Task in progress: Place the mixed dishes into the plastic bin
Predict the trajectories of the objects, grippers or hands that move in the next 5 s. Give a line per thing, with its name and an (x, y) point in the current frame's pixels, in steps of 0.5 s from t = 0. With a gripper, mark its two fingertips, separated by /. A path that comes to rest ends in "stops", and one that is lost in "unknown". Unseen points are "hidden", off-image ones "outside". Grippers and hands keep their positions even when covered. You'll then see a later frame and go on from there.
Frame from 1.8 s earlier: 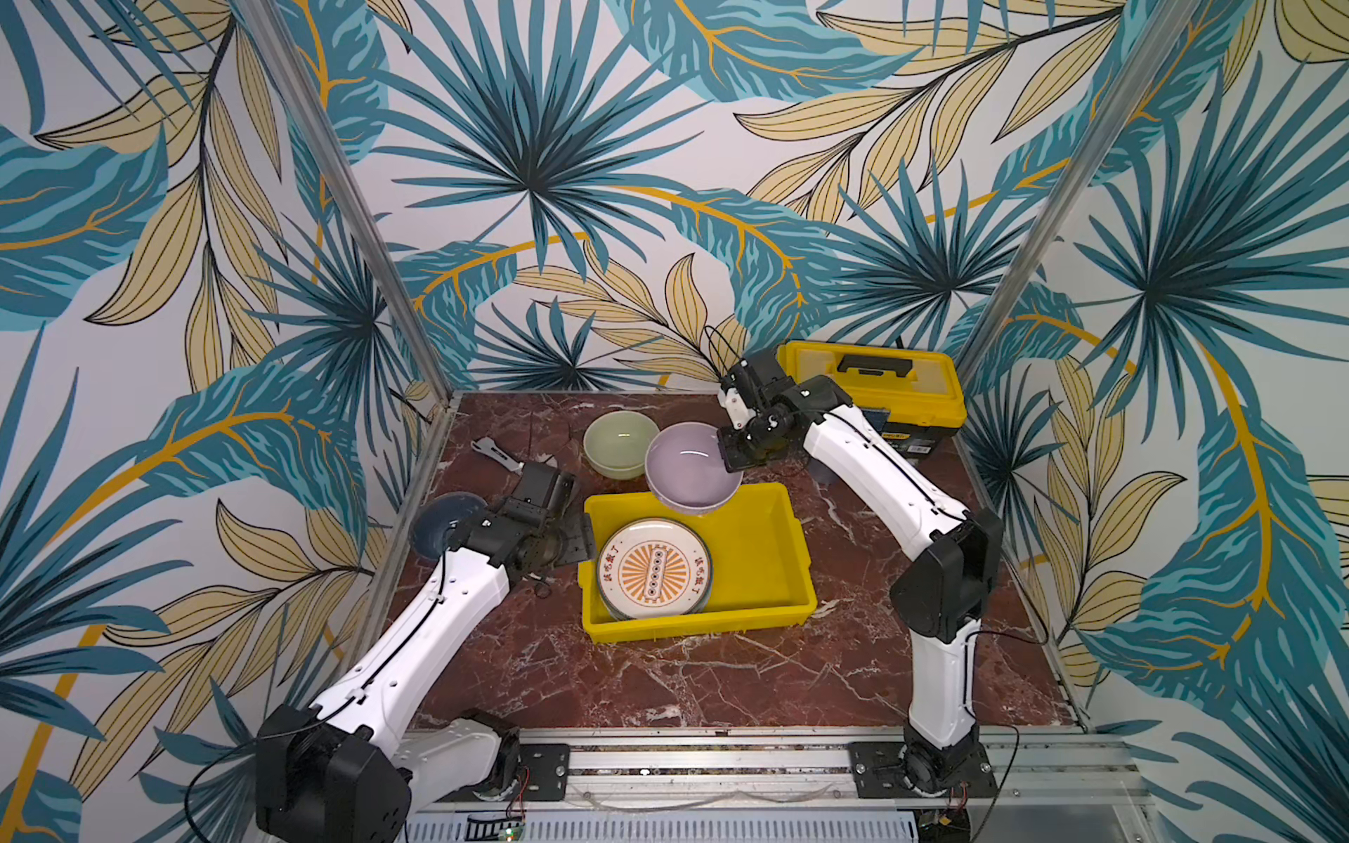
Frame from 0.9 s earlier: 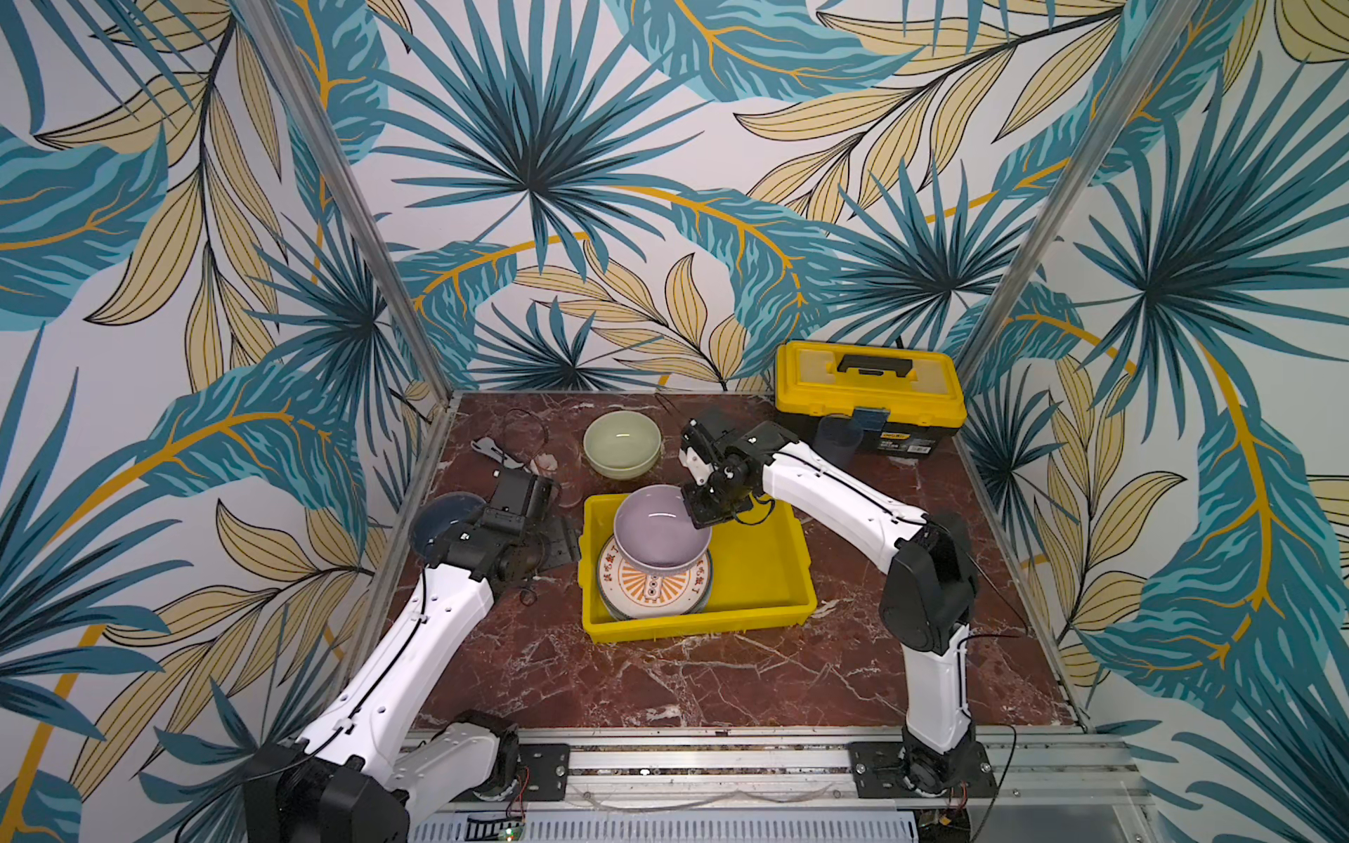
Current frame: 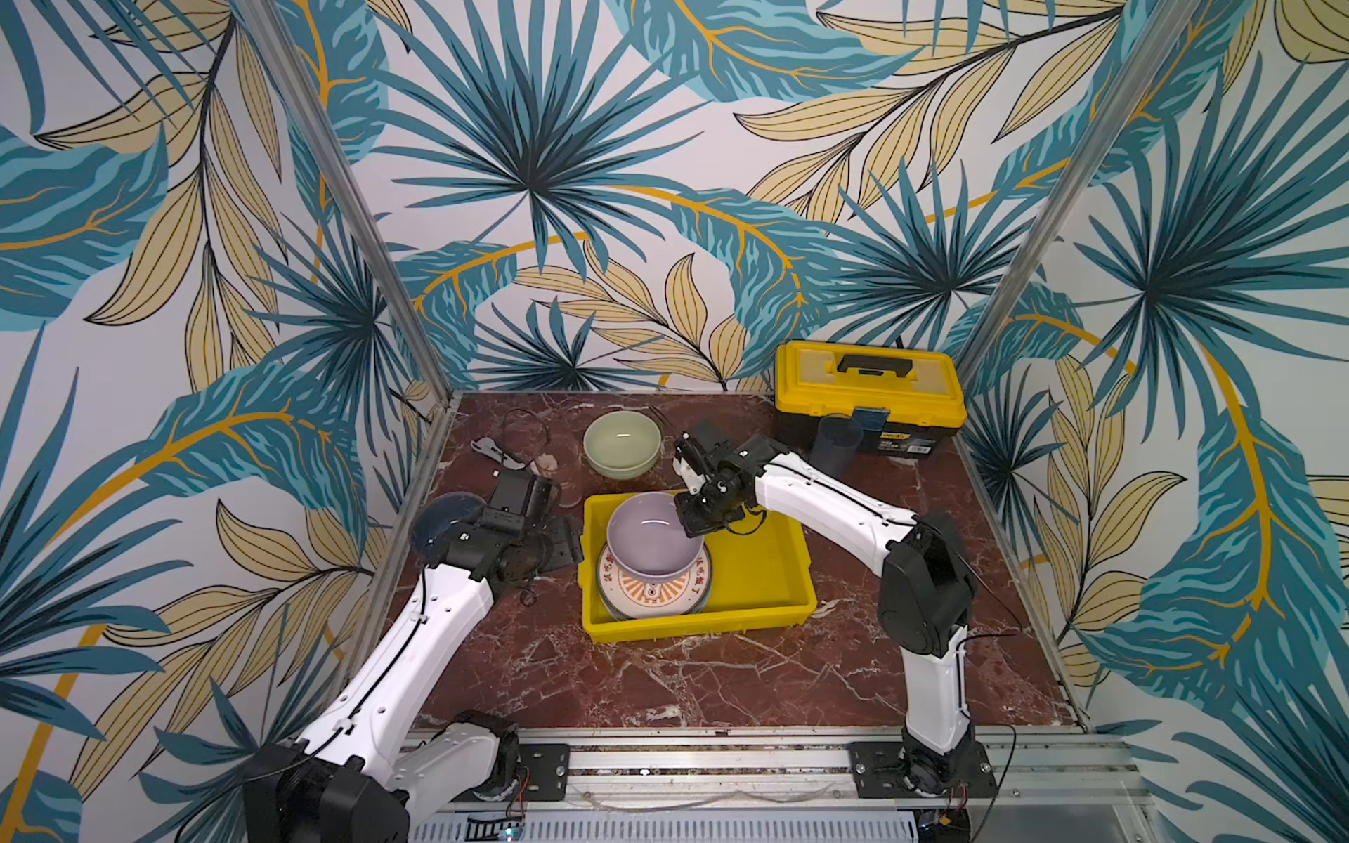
robot's left gripper: (533, 554)/(575, 542) (536, 556)/(579, 544) (537, 557)/(579, 545) (537, 557)/(579, 545) (538, 557)/(579, 545) (540, 559)/(581, 547) (545, 547)/(585, 537) (546, 537)/(585, 528) (558, 511)/(592, 507) (612, 445)/(640, 448) (648, 444)/(669, 449)
robot's right gripper: (688, 527)/(691, 526) (689, 532)/(693, 531) (686, 537)/(689, 535) (686, 538)/(690, 537) (685, 541)/(689, 540) (677, 539)/(693, 535) (684, 510)/(710, 503) (675, 469)/(699, 466) (680, 474)/(704, 470) (740, 503)/(770, 499) (764, 516)/(794, 515)

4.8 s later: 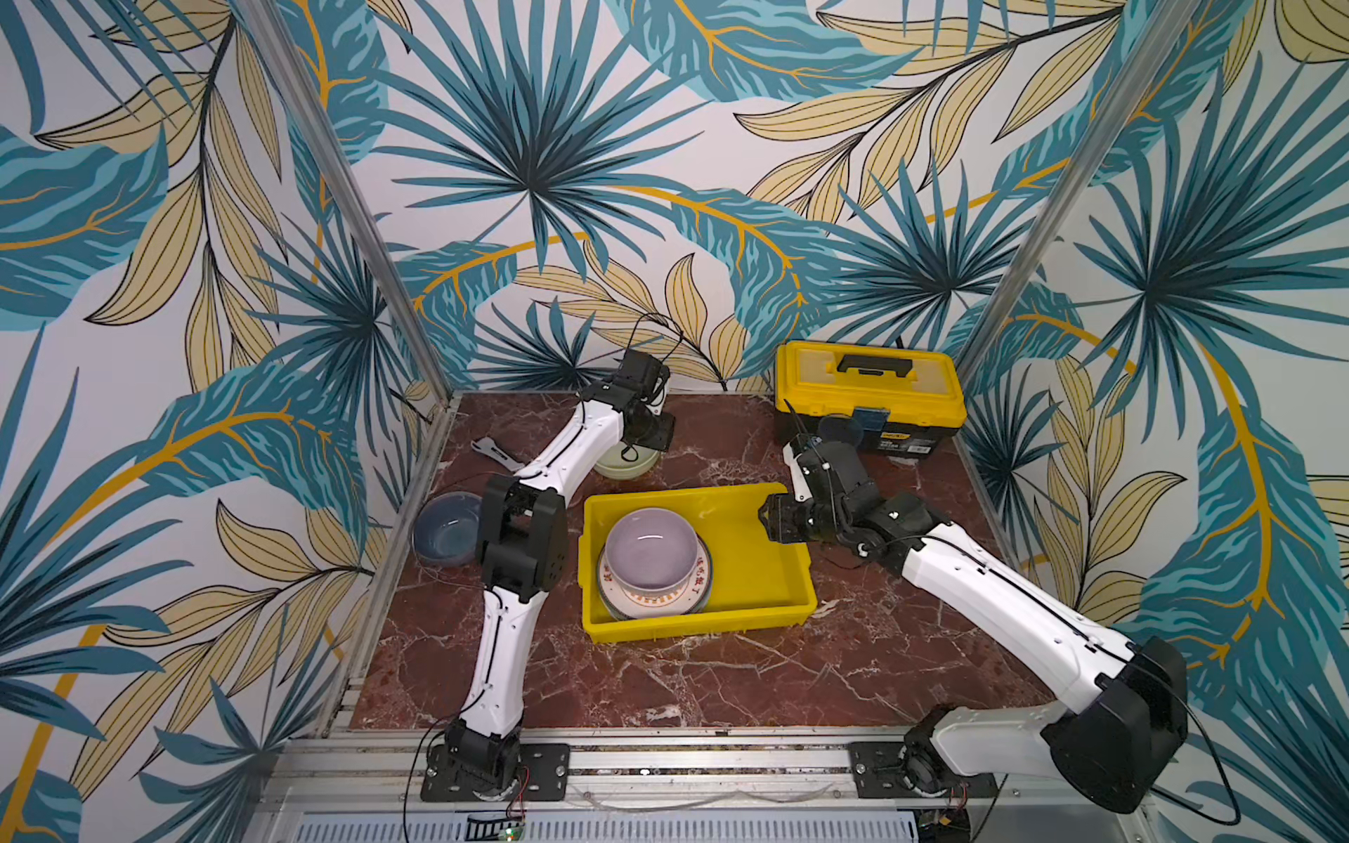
pale green bowl: (622, 443) (622, 443) (622, 443) (622, 443) (622, 443) (625, 436) (623, 466) (619, 505) (629, 531) (639, 537) (646, 542)
robot's left gripper: (647, 433)/(670, 438) (642, 449)/(661, 455) (647, 455)/(658, 459) (652, 458)/(654, 459) (654, 458)/(656, 460) (674, 446)/(676, 447) (681, 414)/(685, 416) (674, 484)/(677, 485) (678, 535)/(682, 536) (686, 548)/(690, 549) (692, 556)/(695, 558)

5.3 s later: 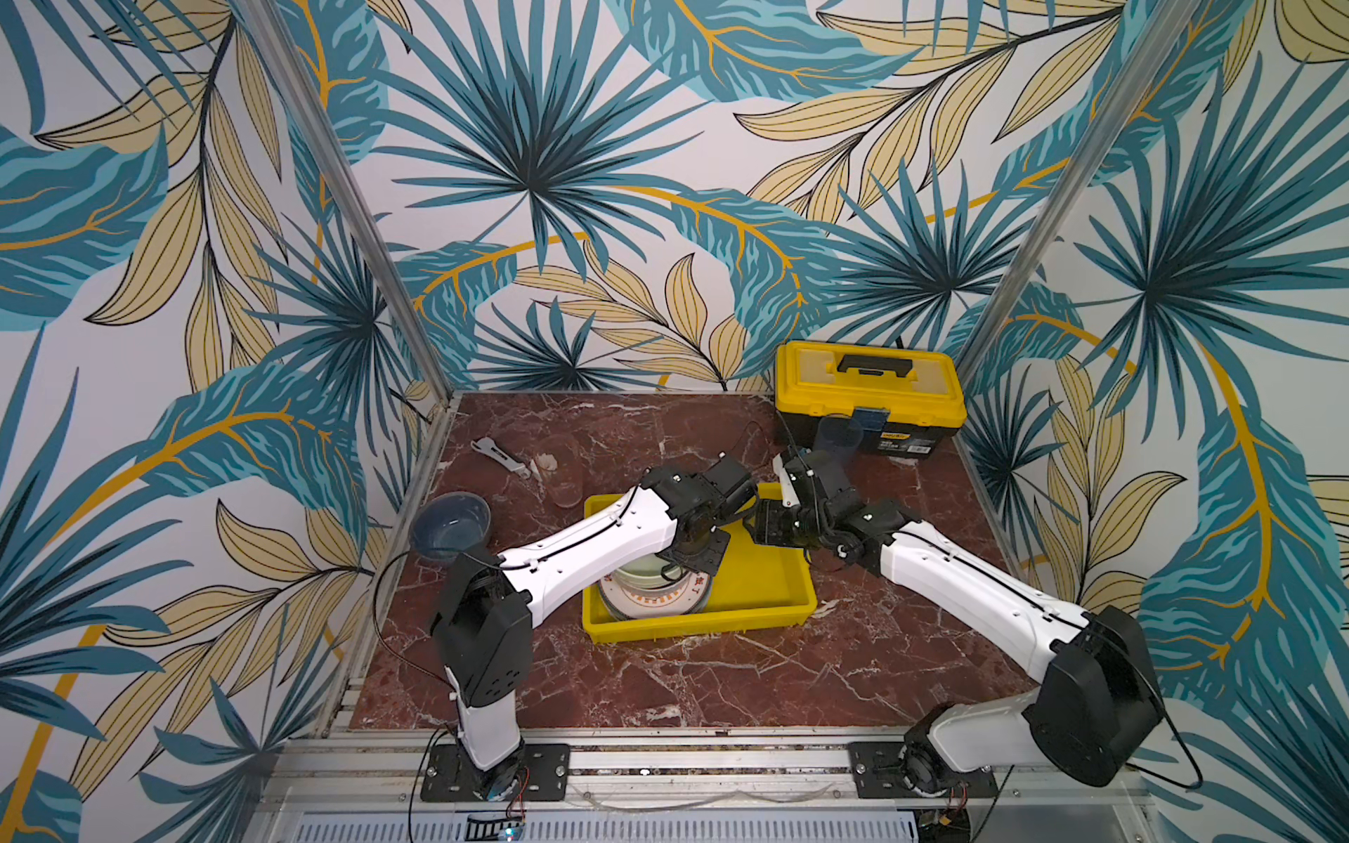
robot's left gripper: (692, 558)/(695, 560) (692, 561)/(696, 562) (690, 554)/(698, 558) (690, 554)/(699, 558) (686, 559)/(697, 564) (684, 566)/(689, 568) (684, 566)/(688, 567) (676, 567)/(690, 574) (651, 534)/(673, 542) (484, 516)/(518, 506) (418, 566)/(443, 544)

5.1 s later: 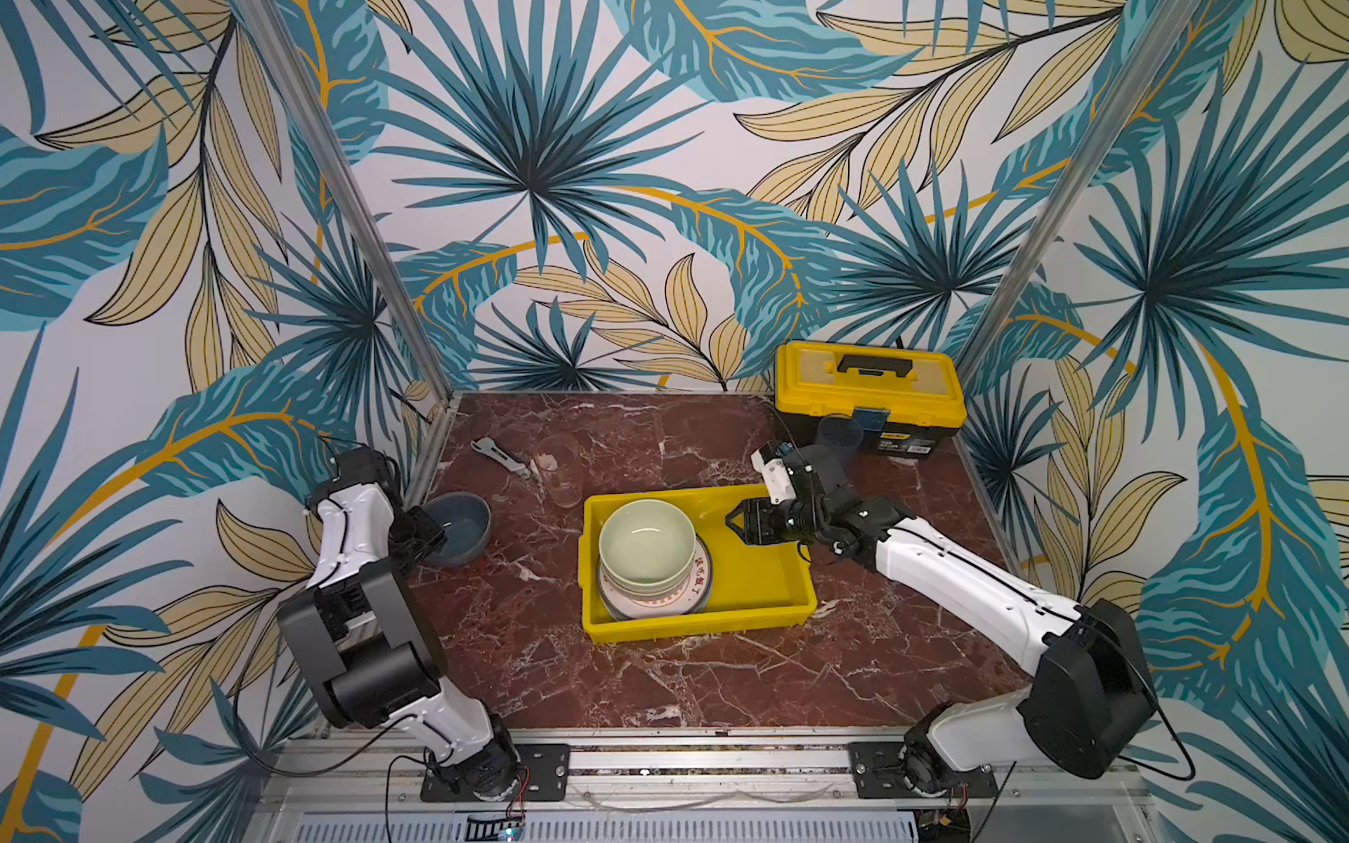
dark blue bowl: (449, 527) (449, 527) (449, 527) (463, 516) (477, 506) (519, 494) (579, 482) (630, 486) (650, 510) (649, 524) (650, 532)
robot's left gripper: (414, 572)/(437, 552) (416, 559)/(434, 542) (423, 558)/(435, 546) (439, 548)/(443, 545) (453, 540)/(457, 537) (468, 513)/(472, 510) (541, 484)/(545, 482) (607, 493)/(611, 492) (614, 515)/(618, 515) (613, 531)/(618, 531) (617, 536)/(621, 536)

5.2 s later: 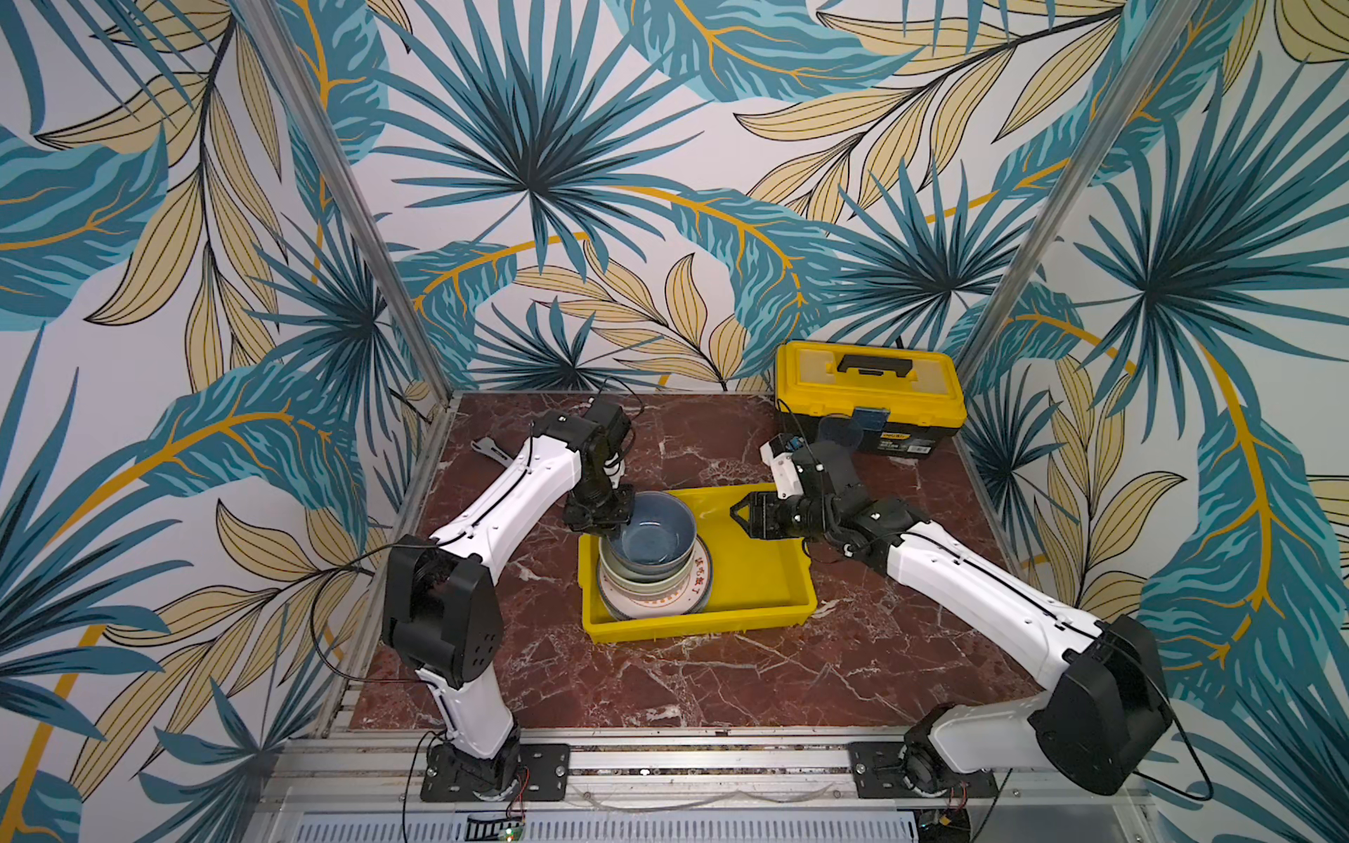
robot's left gripper: (615, 536)/(619, 536) (611, 541)/(621, 540) (610, 539)/(624, 539) (607, 533)/(625, 533) (602, 528)/(621, 528) (576, 510)/(598, 509) (537, 519)/(566, 513) (512, 533)/(541, 524) stops
robot's right gripper: (732, 511)/(757, 510) (732, 511)/(757, 510) (732, 511)/(757, 510) (732, 511)/(757, 510) (732, 512)/(757, 511) (738, 511)/(763, 510) (821, 444)/(847, 450) (853, 432)/(876, 439) (851, 440)/(870, 446) (852, 442)/(860, 445) (852, 447)/(854, 448)

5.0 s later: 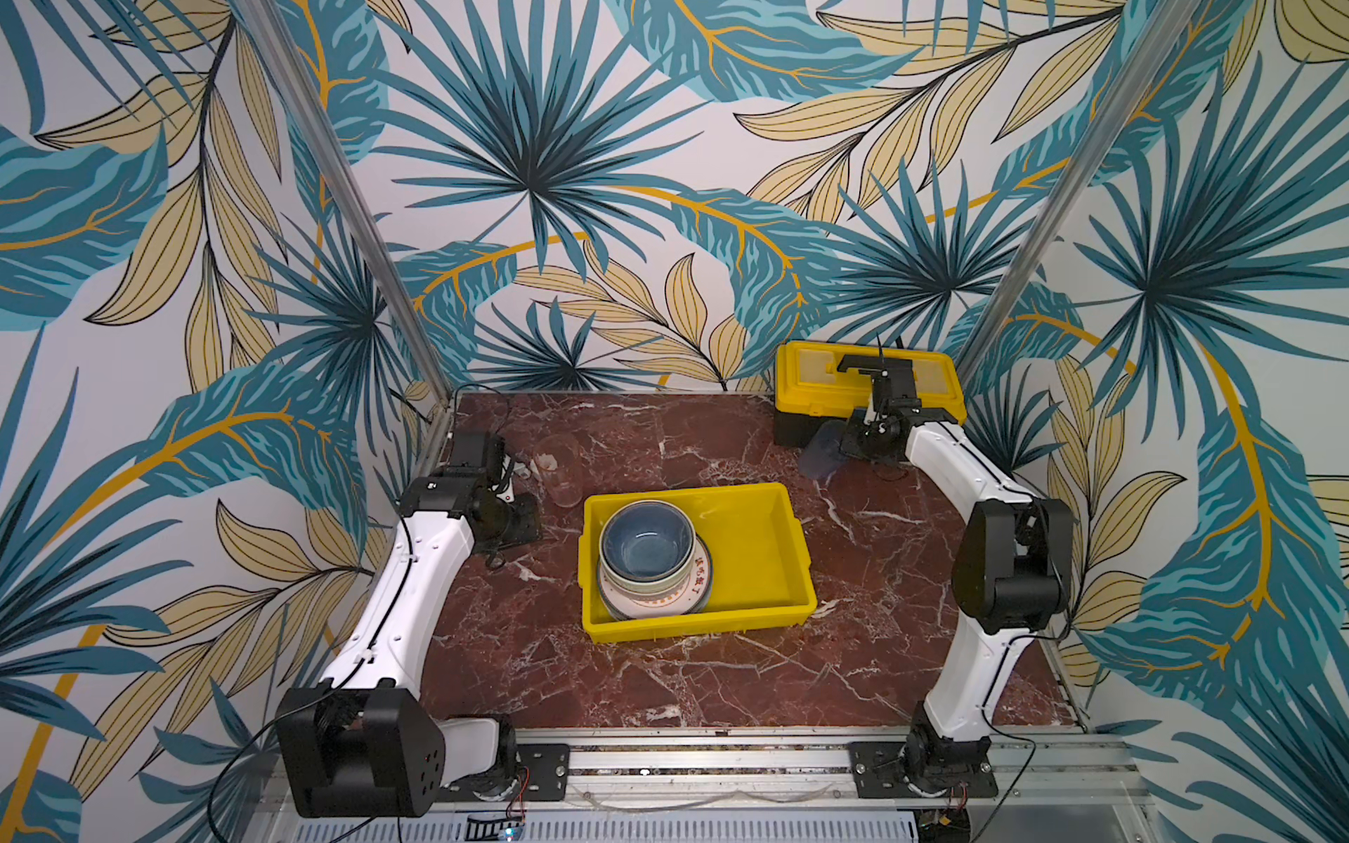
translucent gray cup: (826, 449) (834, 445) (802, 447) (778, 472) (764, 493) (760, 501) stops
robot's left gripper: (510, 536)/(539, 528) (509, 533)/(538, 524) (497, 533)/(542, 520) (490, 532)/(543, 517) (488, 534)/(542, 518) (487, 533)/(542, 518) (487, 533)/(542, 518) (487, 534)/(542, 518) (491, 525)/(545, 508) (505, 473)/(540, 458) (526, 455)/(548, 445)
robot's right gripper: (852, 448)/(854, 449) (862, 442)/(865, 443) (832, 438)/(835, 438) (805, 461)/(807, 461) (785, 479)/(787, 478) (781, 484)/(783, 484) (774, 488)/(777, 487) (769, 491)/(777, 489) (771, 486)/(794, 481) (778, 471)/(808, 466) (773, 495)/(803, 488)

